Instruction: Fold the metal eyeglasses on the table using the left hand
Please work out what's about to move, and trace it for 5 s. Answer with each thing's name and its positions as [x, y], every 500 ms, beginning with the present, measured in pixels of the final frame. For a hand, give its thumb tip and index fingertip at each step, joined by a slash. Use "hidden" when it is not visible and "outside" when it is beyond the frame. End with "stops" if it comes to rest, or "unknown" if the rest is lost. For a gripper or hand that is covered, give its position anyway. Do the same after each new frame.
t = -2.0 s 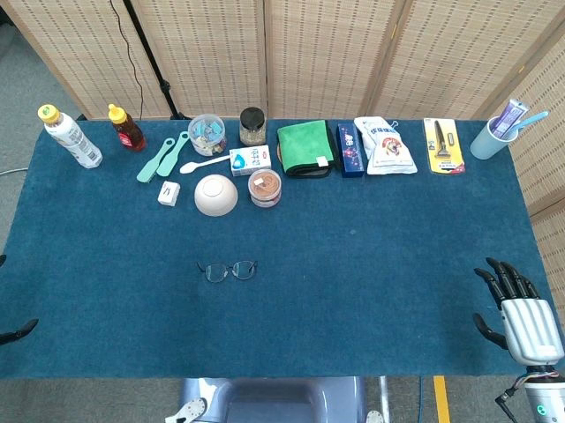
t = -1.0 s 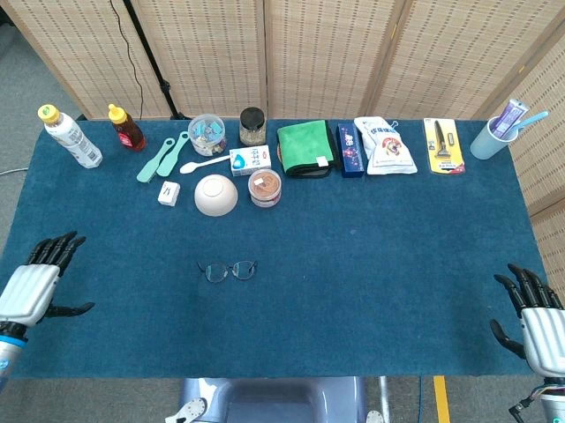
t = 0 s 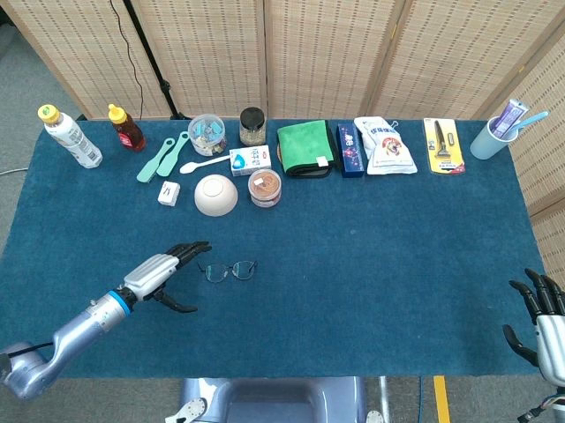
metal eyeglasses: [229, 271] [230, 276] [231, 287] [231, 295] [231, 295] [231, 295] [231, 295] [234, 294] [230, 298] [226, 298] [225, 302]
left robot hand: [196, 309]/[211, 248] [207, 336]/[231, 275] [203, 355]/[232, 297] [194, 358]/[224, 302] [182, 318]/[204, 267] [194, 309]/[215, 262] [206, 312]/[224, 268] [218, 302]/[230, 277] [216, 302]/[225, 281] [214, 302]/[225, 279] [217, 309]/[233, 281]
right robot hand: [505, 325]/[510, 282] [509, 328]/[515, 284] [513, 330]/[519, 286] [515, 333]/[521, 289] [514, 332]/[520, 288] [519, 332]/[527, 288] [522, 334]/[531, 290] [524, 338]/[534, 295] [525, 338]/[535, 296] stops

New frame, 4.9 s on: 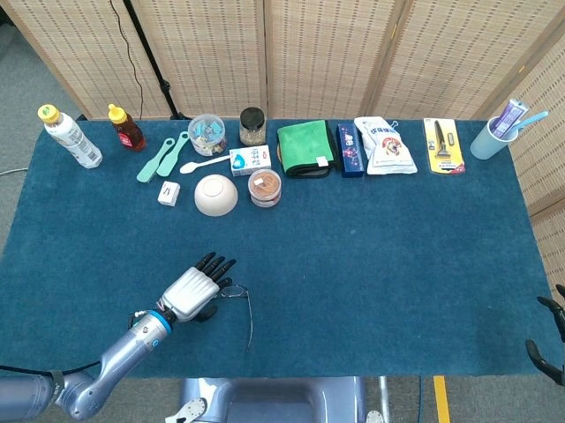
metal eyeglasses: [225, 300] [226, 306] [226, 306] [230, 305] [236, 302] [239, 296] [240, 292] [240, 292] [240, 292] [240, 291] [239, 281]
left robot hand: [216, 308]/[231, 281] [218, 313]/[237, 282] [191, 313]/[214, 277] [198, 299]/[219, 264] [207, 283]/[227, 249] [218, 268]/[236, 232] [228, 265]/[245, 228] [223, 302]/[243, 262] [227, 324]/[249, 283] [230, 327]/[251, 287] [220, 310]/[239, 270]
right robot hand: [528, 340]/[538, 298] [529, 341]/[539, 299] [524, 339]/[533, 297] [529, 343]/[539, 301] [534, 347]/[545, 305] [539, 348]/[552, 307] [541, 349]/[553, 307] [535, 348]/[546, 306] [536, 349]/[548, 308] stops

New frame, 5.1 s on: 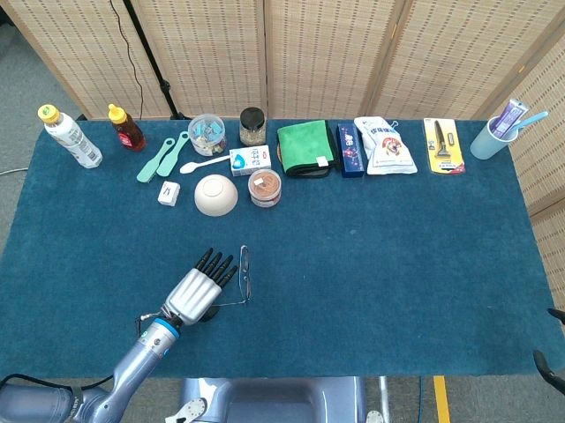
metal eyeglasses: [239, 278] [240, 276] [238, 277] [239, 276] [240, 273] [236, 274] [222, 288] [220, 296] [222, 301] stops
left robot hand: [218, 307]/[237, 267] [220, 302]/[241, 263] [227, 306]/[250, 269] [232, 301]/[254, 265] [235, 298]/[254, 263] [236, 297]/[249, 269] [238, 301]/[245, 278] [241, 300]/[245, 280] [239, 309]/[257, 274] [209, 301]/[225, 257] [139, 295]/[138, 244]
right robot hand: [536, 351]/[548, 310] [534, 349]/[546, 308] [542, 352]/[554, 312] [544, 353]/[557, 314] [543, 353]/[555, 314] [543, 353]/[555, 314] [544, 356]/[557, 316] [545, 357]/[557, 318] [543, 355]/[555, 316] [531, 342]/[540, 304] [508, 328]/[513, 289]

